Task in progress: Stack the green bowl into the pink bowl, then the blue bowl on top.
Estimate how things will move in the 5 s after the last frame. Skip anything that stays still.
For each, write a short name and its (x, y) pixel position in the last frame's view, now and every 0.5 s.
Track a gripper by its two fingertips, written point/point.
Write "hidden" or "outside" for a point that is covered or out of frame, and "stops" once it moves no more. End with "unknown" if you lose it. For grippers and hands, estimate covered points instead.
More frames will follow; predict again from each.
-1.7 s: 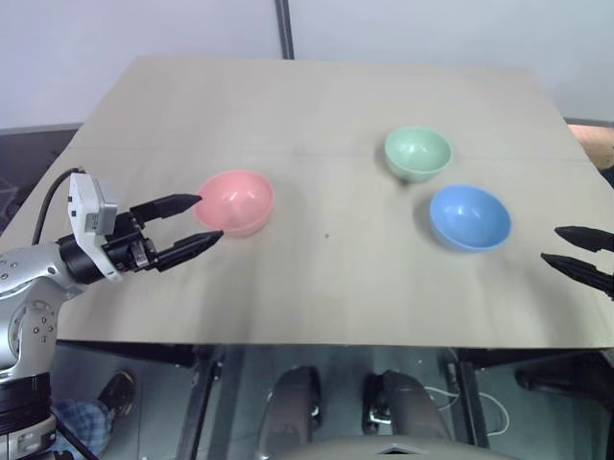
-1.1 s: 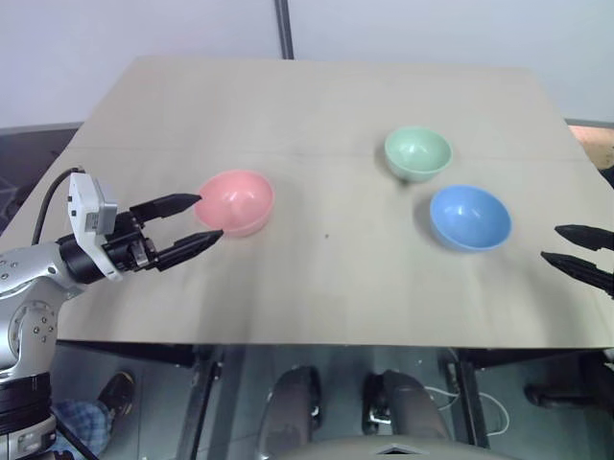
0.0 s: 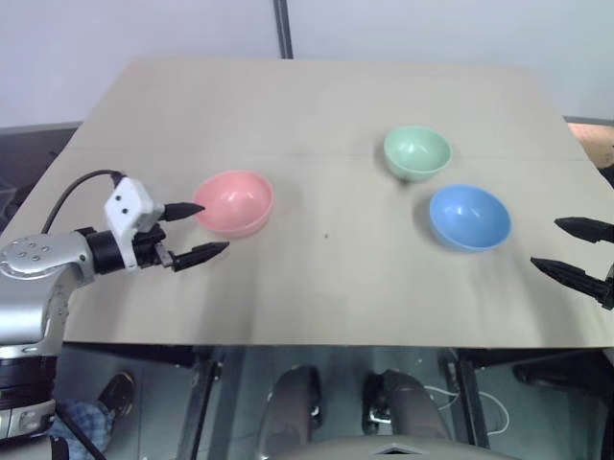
pink bowl: (234, 203) (230, 200) (225, 197) (275, 196) (314, 199) (316, 207) (316, 207) (310, 206) (306, 206) (302, 207) (299, 208)
green bowl: (418, 153) (418, 153) (418, 153) (418, 153) (418, 153) (418, 153) (416, 153) (409, 152) (408, 150) (404, 150) (406, 144)
left gripper: (205, 208)/(230, 243) (219, 216)/(235, 237) (232, 223)/(239, 231) (268, 226)/(269, 232) (302, 220)/(294, 236) (313, 201)/(290, 245) (233, 127)/(247, 170) (177, 154)/(199, 190) (185, 153)/(207, 190) (188, 157)/(208, 194) (188, 161)/(208, 197)
right gripper: (554, 220)/(530, 259) (537, 221)/(516, 266) (520, 222)/(502, 273) (521, 218)/(502, 267) (520, 218)/(501, 266) (520, 218)/(501, 266) (525, 211)/(503, 256) (507, 170)/(482, 210) (448, 140)/(425, 180) (418, 148)/(406, 173) (404, 156)/(401, 166)

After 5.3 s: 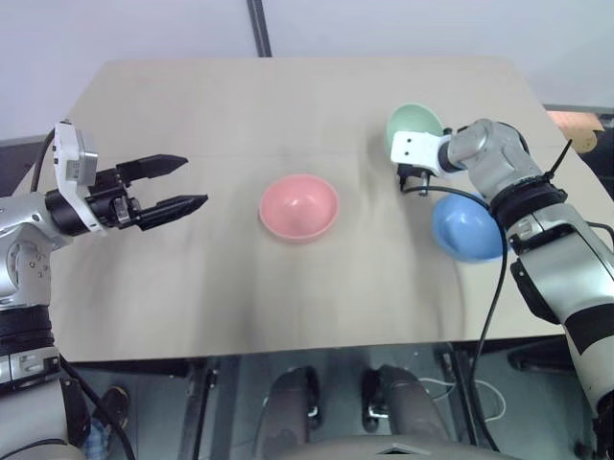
green bowl: (415, 135) (297, 161) (291, 201) (299, 202) (299, 202) (298, 202) (297, 202) (293, 203) (295, 202) (297, 202) (304, 196)
blue bowl: (472, 227) (474, 227) (474, 227) (474, 227) (512, 226) (505, 214) (496, 200) (447, 163) (382, 178) (316, 192) (297, 198)
left gripper: (189, 160)/(208, 197) (200, 162)/(218, 199) (204, 164)/(221, 201) (207, 166)/(224, 202) (216, 160)/(224, 202) (218, 153)/(222, 197) (218, 147)/(220, 194) (219, 144)/(220, 193) (216, 150)/(219, 197) (212, 157)/(218, 201) (202, 168)/(212, 209)
right gripper: (405, 155)/(402, 161) (303, 186)/(301, 193) (298, 216)/(298, 226) (339, 176)/(334, 210) (483, 219)/(462, 237) (482, 217)/(468, 230) (472, 210)/(464, 219) (431, 182)/(427, 188) (378, 183)/(373, 204) (326, 184)/(320, 221) (361, 179)/(350, 221)

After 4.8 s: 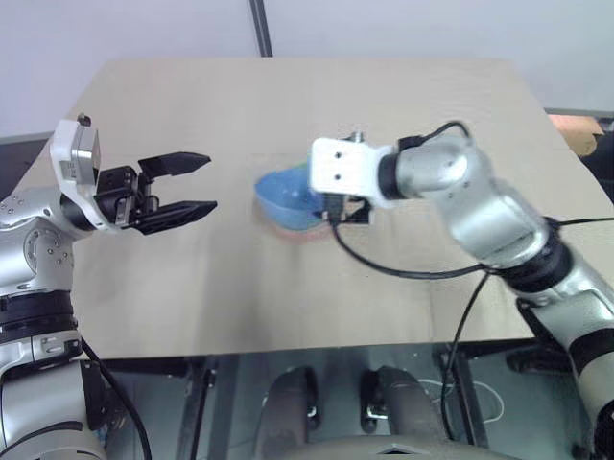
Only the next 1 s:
left gripper: (211, 159)/(218, 203) (189, 182)/(204, 219) (167, 204)/(191, 235)
right gripper: (322, 172)/(314, 214) (420, 190)/(404, 232) (517, 208)/(494, 249)

